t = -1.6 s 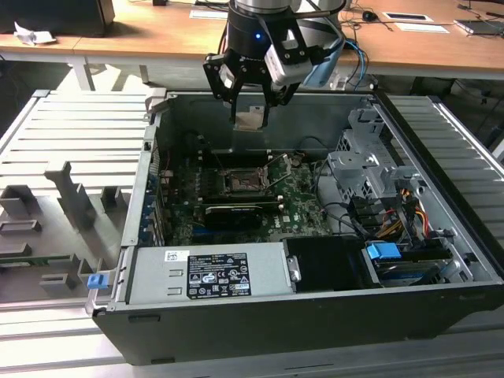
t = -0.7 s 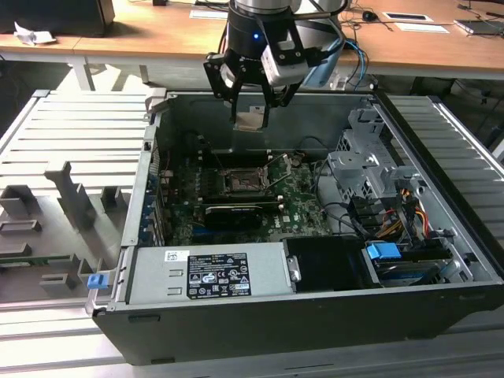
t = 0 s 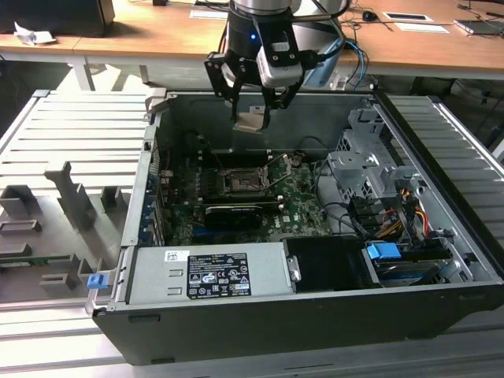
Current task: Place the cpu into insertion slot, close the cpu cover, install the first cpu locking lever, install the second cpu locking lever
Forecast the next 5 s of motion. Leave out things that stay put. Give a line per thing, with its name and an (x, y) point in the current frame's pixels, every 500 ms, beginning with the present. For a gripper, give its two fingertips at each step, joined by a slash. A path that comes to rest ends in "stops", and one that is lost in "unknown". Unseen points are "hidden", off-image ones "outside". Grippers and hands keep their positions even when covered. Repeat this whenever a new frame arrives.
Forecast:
gripper: (263, 128)/(237, 123) (264, 129)/(238, 123) (264, 130)/(239, 123) (264, 130)/(239, 123) (265, 132)/(240, 123) (265, 132)/(241, 123) (265, 133)/(242, 123) (265, 134)/(243, 123) (265, 134)/(244, 123) stops

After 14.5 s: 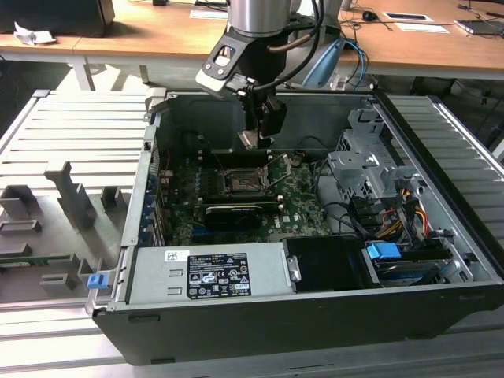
silver CPU chip: (254, 138) (254, 138) (254, 139) (254, 139) (255, 140) (255, 140) (255, 141) (255, 142) (255, 143) (255, 145) (255, 149)
gripper: (262, 150)/(252, 134) (262, 150)/(252, 134) (262, 151)/(252, 134) (262, 151)/(252, 135) (262, 152)/(253, 135) (262, 152)/(253, 136) (261, 152)/(253, 136) (261, 153)/(253, 137) (260, 155)/(254, 138) (260, 157)/(255, 141) (259, 161)/(254, 144)

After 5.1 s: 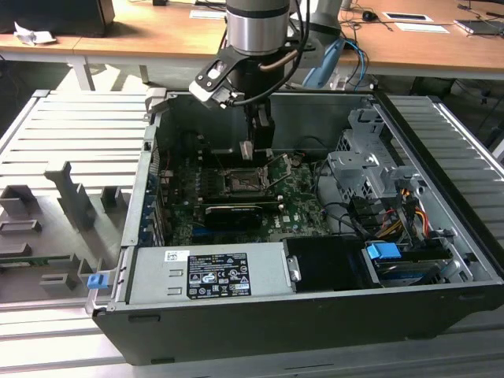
silver CPU chip: (255, 150) (255, 154) (253, 159) (251, 163) (249, 167) (248, 170) (246, 174) (245, 177) stops
gripper: (259, 162)/(254, 145) (258, 167)/(254, 151) (257, 172)/(253, 155) (254, 175)/(251, 158) (250, 177)/(247, 161) (248, 181)/(245, 164) (247, 185)/(244, 169) (245, 187)/(243, 171) stops

